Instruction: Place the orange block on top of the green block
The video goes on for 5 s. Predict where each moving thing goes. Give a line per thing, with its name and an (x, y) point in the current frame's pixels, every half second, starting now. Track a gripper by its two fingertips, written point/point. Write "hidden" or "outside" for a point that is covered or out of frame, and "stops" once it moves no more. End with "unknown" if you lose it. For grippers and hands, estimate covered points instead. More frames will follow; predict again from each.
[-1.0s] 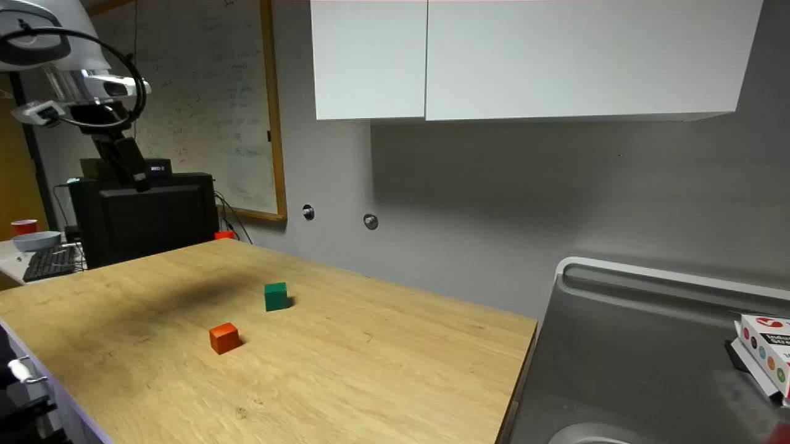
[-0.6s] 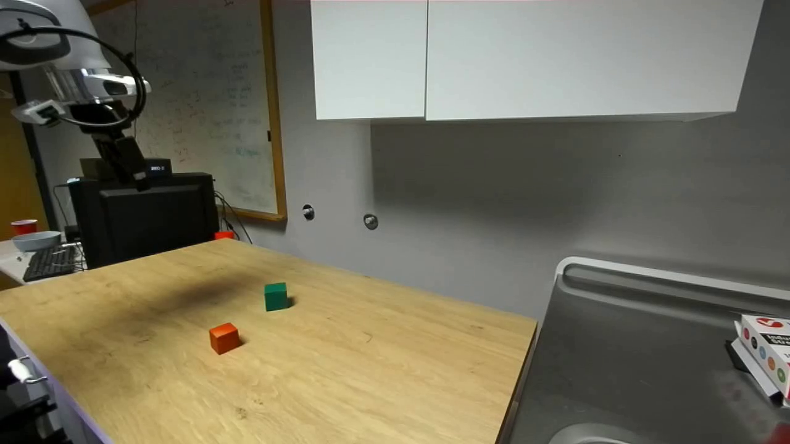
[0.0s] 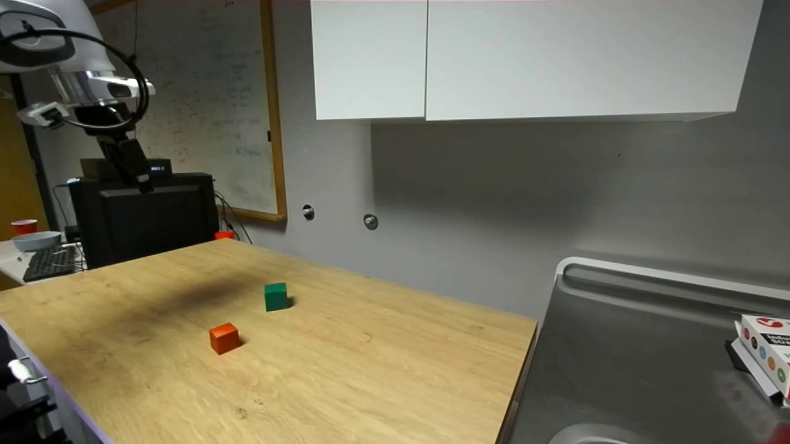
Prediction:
orange block: (225, 338) (225, 338) (225, 338) (225, 338) (225, 338) (225, 338) (225, 338) (225, 338) (225, 339) (235, 327) (264, 278)
gripper: (147, 192)/(131, 186) (190, 217)/(181, 208) (220, 275)/(220, 257) (217, 336)/(225, 310) (225, 352)/(233, 327) (241, 333)/(244, 312) (239, 334)/(240, 314) (230, 346)/(233, 325) (214, 361)/(218, 345) (226, 344)/(227, 335) (261, 287)/(259, 281)

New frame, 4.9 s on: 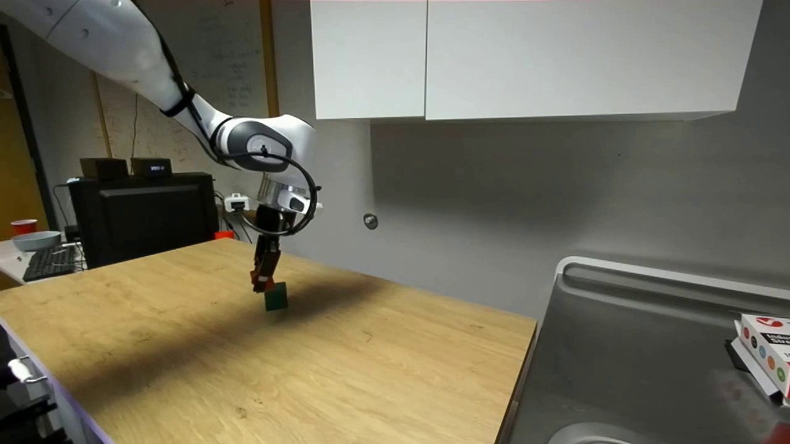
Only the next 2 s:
gripper: (258, 293)/(256, 286) (270, 275)/(266, 270) (272, 279)/(267, 274) (276, 287)/(271, 283) (276, 289)/(270, 282)

